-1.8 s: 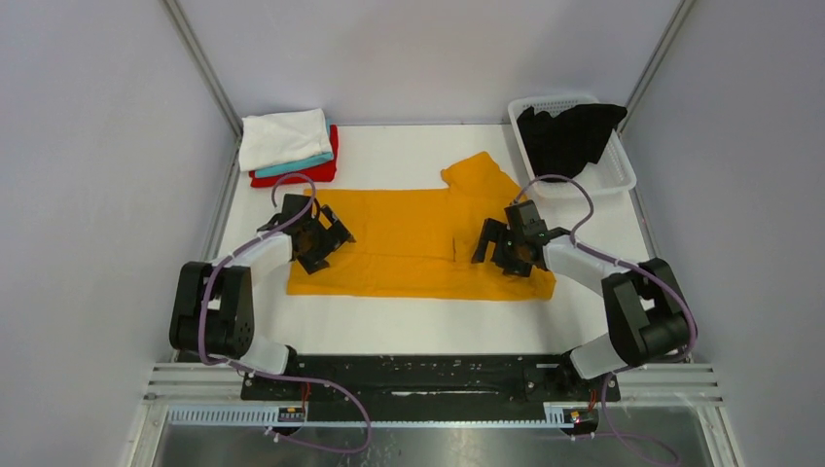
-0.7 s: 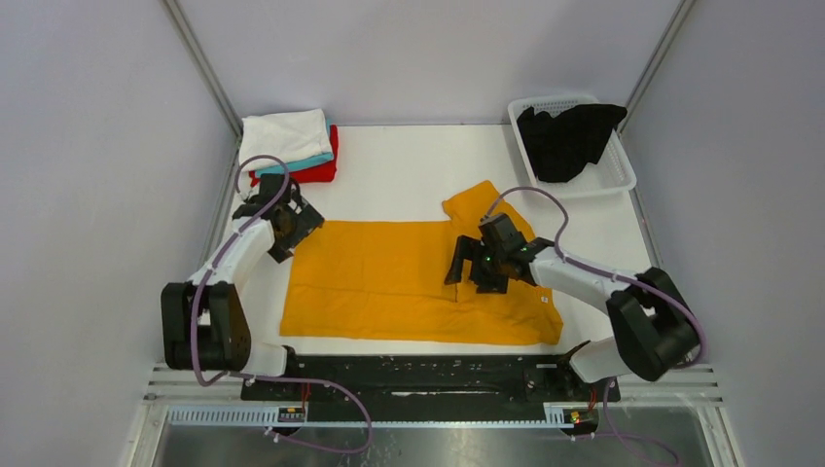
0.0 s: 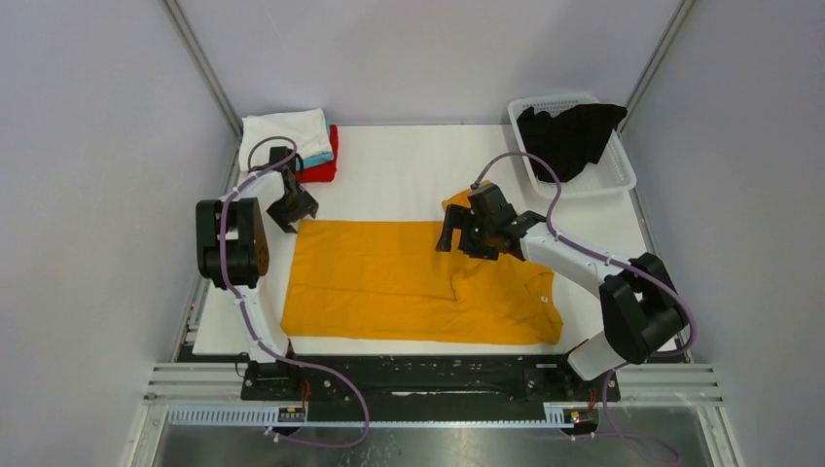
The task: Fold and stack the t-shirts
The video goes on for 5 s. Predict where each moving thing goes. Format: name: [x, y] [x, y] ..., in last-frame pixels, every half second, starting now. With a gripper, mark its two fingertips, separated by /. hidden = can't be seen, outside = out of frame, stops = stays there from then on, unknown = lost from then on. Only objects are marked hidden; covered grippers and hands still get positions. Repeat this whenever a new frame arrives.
orange t-shirt: [424, 276] [424, 276] [424, 276] [424, 276] [424, 276] [424, 276] [424, 277] [422, 282] [420, 288] [420, 293] [421, 298]
robot's left gripper: [295, 230]/[310, 217] [300, 228]/[302, 226] [301, 227]/[301, 227] [301, 228]/[301, 228] [302, 229]/[302, 229] [302, 232]/[302, 232] [299, 224]/[299, 224] [301, 242]/[301, 242] [297, 243]/[297, 243] [291, 236]/[291, 236] [293, 259]/[293, 259]
robot's right gripper: [437, 247]/[469, 254] [447, 251]/[480, 256] [446, 177]/[480, 181] [452, 175]/[483, 176] [462, 191]/[486, 191] [472, 194]/[474, 194] [478, 199]/[478, 199] [484, 227]/[484, 227] [492, 253]/[492, 253] [497, 257]/[497, 257] [499, 288]/[499, 288]

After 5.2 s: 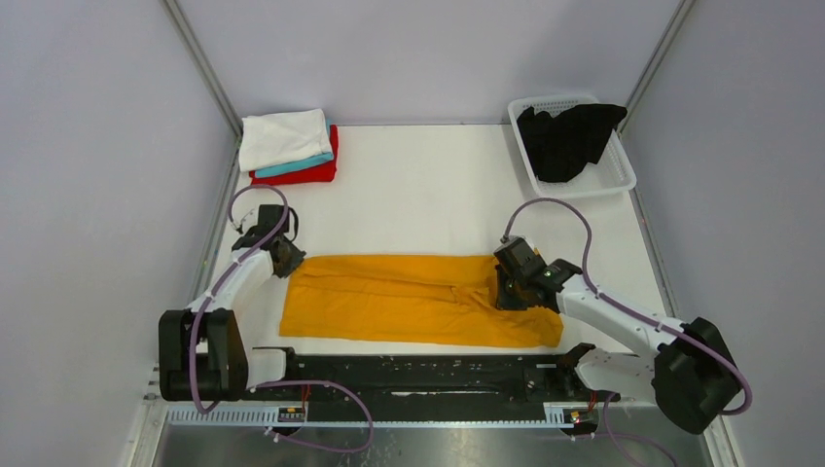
orange t-shirt: [421, 299] [422, 302] [423, 304] [416, 283] [419, 261] [422, 253] [421, 243] stops
robot's left gripper: [292, 267]/[294, 265] [271, 259]/[295, 229] [316, 282]/[345, 262] [327, 291]/[357, 271] [370, 304]/[400, 286] [414, 311]/[447, 300] [419, 321]/[453, 311] [403, 295]/[439, 289] [349, 337]/[380, 333] [379, 347]/[387, 346] [383, 348]/[383, 348]
robot's right gripper: [497, 306]/[502, 306] [475, 326]/[504, 325] [476, 318]/[511, 325] [464, 256]/[495, 268] [430, 190]/[457, 203] [412, 158]/[433, 178] [430, 129]/[442, 155] [432, 113]/[453, 132] [450, 265]/[479, 270] [444, 337]/[469, 338] [449, 351]/[454, 351]

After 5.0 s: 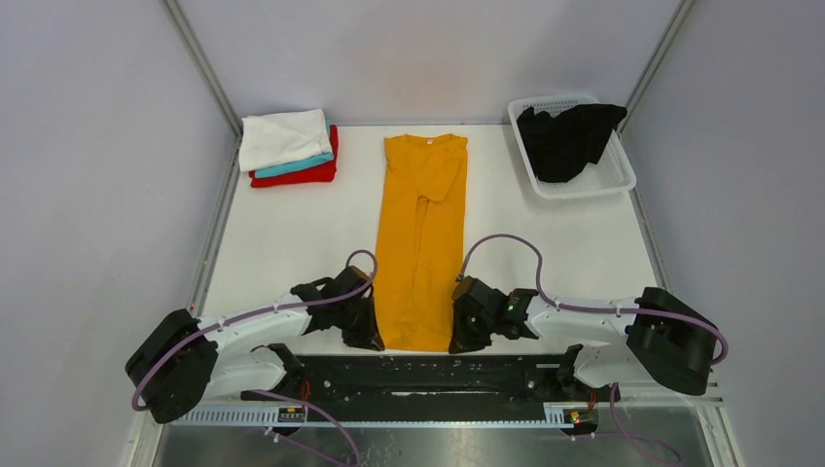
orange t-shirt: [421, 243] [420, 250] [421, 226] [421, 213] [421, 208] [421, 208] [421, 208] [421, 208] [416, 212] [414, 223] [422, 250]
robot's left gripper: [383, 348]/[383, 348] [380, 355]/[380, 355] [399, 279]/[399, 279] [397, 228]/[397, 228] [397, 213]/[397, 212] [377, 217]/[408, 208] [357, 274]/[385, 263] [376, 264]/[382, 262] [378, 265]/[378, 265] [376, 285]/[376, 285] [372, 298]/[372, 298]
robot's right gripper: [450, 351]/[453, 351] [453, 354]/[453, 354] [450, 283]/[450, 283] [453, 238]/[453, 238] [451, 217]/[451, 217] [437, 210]/[467, 219] [451, 266]/[476, 276] [452, 268]/[467, 275] [455, 272]/[459, 274] [458, 289]/[458, 289] [463, 316]/[463, 316]

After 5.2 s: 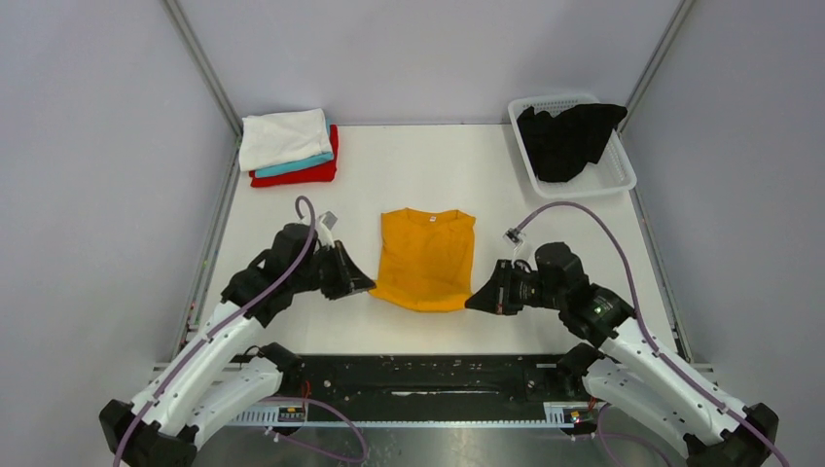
orange t-shirt: [425, 259] [426, 252] [427, 247] [427, 244] [427, 243] [421, 236] [408, 220] [361, 173] [322, 133] [318, 115] [305, 109]
robot's left gripper: [374, 284]/[374, 284] [384, 223]/[384, 223] [387, 206]/[387, 206] [379, 200]/[407, 185] [371, 229]/[401, 217] [398, 240]/[410, 238] [383, 206]/[383, 206] [338, 146]/[338, 146] [304, 111]/[305, 111] [299, 79]/[300, 79] [282, 90]/[282, 90]
robot's right gripper: [466, 304]/[466, 304] [472, 245]/[472, 245] [472, 228]/[472, 228] [457, 200]/[480, 217] [468, 230]/[491, 246] [478, 238]/[503, 250] [483, 243]/[510, 253] [491, 243]/[521, 252] [496, 245]/[527, 255] stops

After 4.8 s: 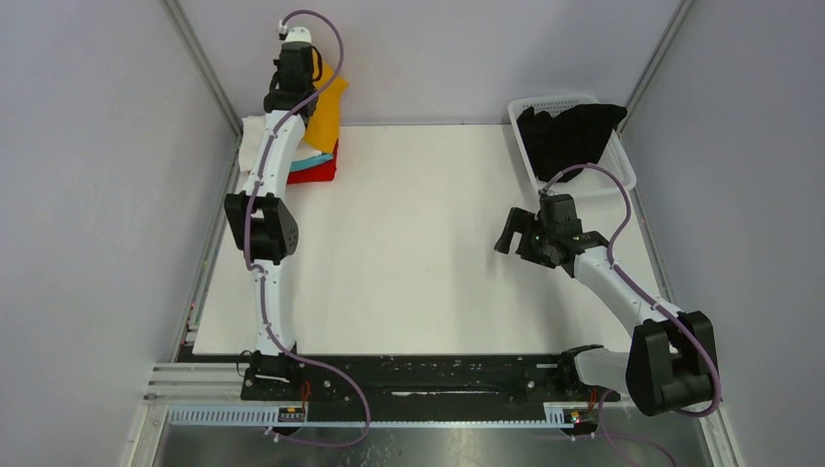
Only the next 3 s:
orange t-shirt: [312, 107] [292, 113] [289, 121] [286, 129] stops
robot's left gripper: [287, 84]/[288, 84] [267, 95]/[268, 95] [234, 107]/[268, 102] [287, 109]/[320, 102] [322, 143]/[348, 131] [329, 151]/[352, 137] [336, 136]/[366, 124]

